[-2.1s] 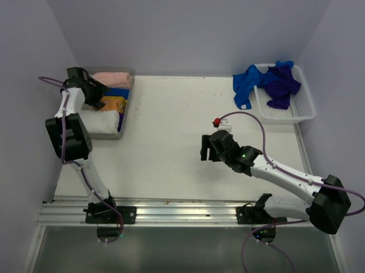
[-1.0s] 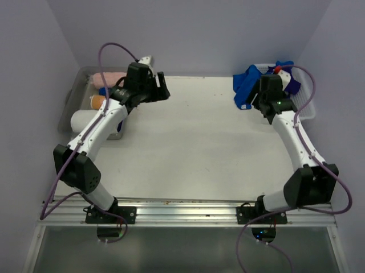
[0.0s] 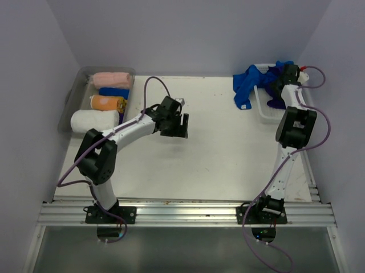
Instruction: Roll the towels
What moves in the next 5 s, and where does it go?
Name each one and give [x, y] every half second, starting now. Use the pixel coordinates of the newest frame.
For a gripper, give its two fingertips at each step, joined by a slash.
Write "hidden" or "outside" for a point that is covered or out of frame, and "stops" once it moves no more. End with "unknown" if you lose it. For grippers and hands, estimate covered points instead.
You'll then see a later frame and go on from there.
purple towel: [281, 86] [280, 88] [288, 89] [282, 96] [279, 97] [278, 97] [281, 91] [279, 88] [256, 93] [233, 98] [205, 130]
blue towel: [254, 82] [255, 82] [256, 81] [260, 95] [261, 97] [261, 97] [261, 97] stops
robot's left gripper: [174, 136]/[187, 137] [175, 136]/[189, 137] [177, 135]/[190, 136] [176, 135]/[189, 137] [176, 136]/[189, 137] [177, 136]/[190, 137] [177, 137]/[190, 138] [178, 138]/[190, 139] [176, 139]/[188, 141] [164, 133]/[177, 133] [140, 119]/[155, 117]
robot's right gripper: [274, 89]/[280, 96] [276, 93]/[276, 93] [304, 64]/[305, 65] [288, 71]/[294, 77] [275, 96]/[280, 101] [274, 88]/[280, 92] [279, 82]/[279, 82] [290, 58]/[290, 58] [287, 50]/[287, 50] [253, 30]/[253, 30] [187, 148]/[195, 147]

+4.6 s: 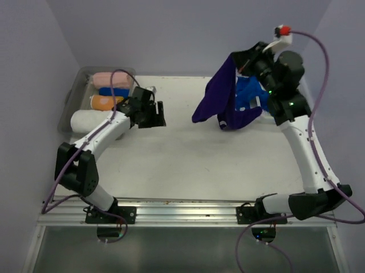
purple towel: [227, 100] [203, 133] [204, 131] [201, 129] [204, 103] [206, 101] [202, 134] [194, 139] stops
robot's left gripper: [152, 126]/[166, 125] [147, 129]/[163, 127] [177, 153]/[189, 154] [183, 147]/[183, 147] [156, 96]/[156, 96] [133, 93]/[133, 93] [144, 100]/[152, 98] [133, 124]/[144, 121] [131, 145]/[144, 142] [138, 143]/[142, 142] [141, 140]/[141, 140]
robot's right gripper: [230, 55]/[230, 55] [200, 142]/[208, 142] [228, 136]/[238, 140] [226, 135]/[227, 135] [245, 89]/[245, 89] [272, 114]/[272, 114] [251, 124]/[255, 126] [245, 141]/[253, 145] [241, 152]/[249, 155] [234, 159]/[242, 162] [232, 170]/[241, 173]

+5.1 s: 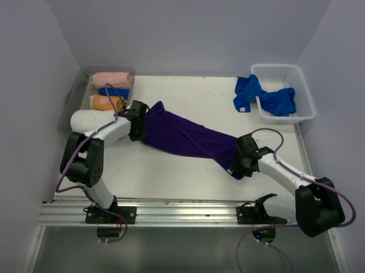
purple towel: [195, 139] [200, 138] [202, 137] [202, 137] [202, 136] [203, 132] [198, 116] [197, 119] [197, 128] [200, 153] [203, 144]
robot's left gripper: [141, 139]/[141, 139] [140, 139]/[140, 139] [139, 141]/[139, 141] [138, 134]/[138, 134] [137, 132]/[137, 132] [138, 124]/[138, 124] [124, 83]/[124, 83] [108, 70]/[108, 70] [96, 75]/[96, 75] [139, 122]/[139, 122] [145, 107]/[145, 107]
robot's right gripper: [232, 171]/[240, 174] [243, 142]/[243, 142] [246, 108]/[258, 114] [263, 158]/[271, 165] [258, 158]/[262, 162] [265, 152]/[265, 152] [285, 123]/[285, 123] [303, 121]/[303, 121] [315, 138]/[315, 138] [277, 153]/[277, 153] [275, 135]/[275, 135]

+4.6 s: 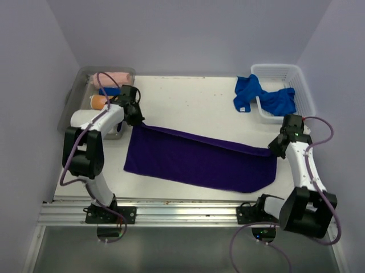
purple towel: [201, 159] [204, 138] [205, 126] [214, 115] [205, 142] [199, 154] [200, 139] [200, 138] [201, 137] [208, 137] [214, 138]
robot's left gripper: [141, 123]/[141, 123] [146, 107]/[146, 107] [144, 99]/[144, 99] [129, 77]/[129, 77] [116, 100]/[116, 100] [139, 117]/[139, 117] [143, 105]/[143, 105] [142, 106]/[142, 106] [139, 102]/[139, 102] [135, 90]/[135, 90] [124, 97]/[124, 97]
robot's right gripper: [273, 152]/[273, 152] [275, 132]/[275, 132] [279, 125]/[279, 125] [298, 120]/[298, 120] [304, 153]/[304, 153] [275, 145]/[275, 145] [270, 133]/[270, 133] [270, 135]/[270, 135] [274, 133]/[274, 133] [289, 129]/[289, 129] [311, 152]/[311, 152]

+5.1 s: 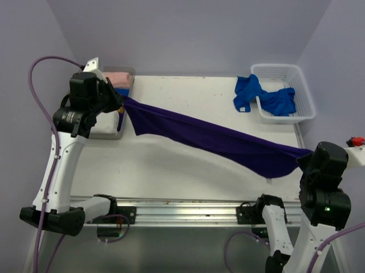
purple towel: [215, 138] [199, 159] [200, 141] [199, 143] [198, 147] [197, 148] [197, 149] [198, 151] [200, 151] [203, 149] [200, 148]
robot's left gripper: [123, 98]/[123, 98] [139, 118]/[139, 118] [142, 107]/[142, 107] [142, 112]/[142, 112] [137, 125]/[137, 125] [134, 137]/[134, 137] [135, 138]/[135, 138] [137, 131]/[148, 129] [153, 137]/[162, 136] [152, 139]/[161, 138] [149, 135]/[159, 134]
robot's right gripper: [312, 155]/[312, 155] [276, 157]/[276, 157] [272, 140]/[272, 140] [273, 142]/[273, 142] [268, 163]/[268, 163] [268, 166]/[268, 166] [267, 168]/[268, 169] [262, 157]/[268, 164] [252, 154]/[255, 156] [260, 146]/[263, 149] [234, 141]/[239, 143]

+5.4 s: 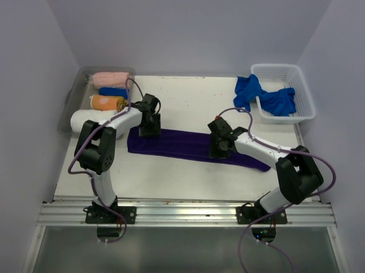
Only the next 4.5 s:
robot's left gripper: [149, 138]/[158, 137] [149, 138]/[158, 137] [148, 138]/[157, 137] [147, 137]/[157, 136] [147, 137]/[157, 136] [147, 137]/[157, 136] [146, 138]/[155, 137] [145, 139]/[154, 138] [144, 139]/[154, 138] [141, 139]/[151, 138]
robot's right gripper: [211, 156]/[217, 157] [210, 156]/[215, 156] [212, 155]/[212, 155] [211, 155]/[213, 155] [211, 155]/[214, 155] [212, 155]/[212, 155] [213, 156]/[213, 156] [218, 163]/[222, 163] [231, 158]/[234, 159] [243, 158]/[246, 160]

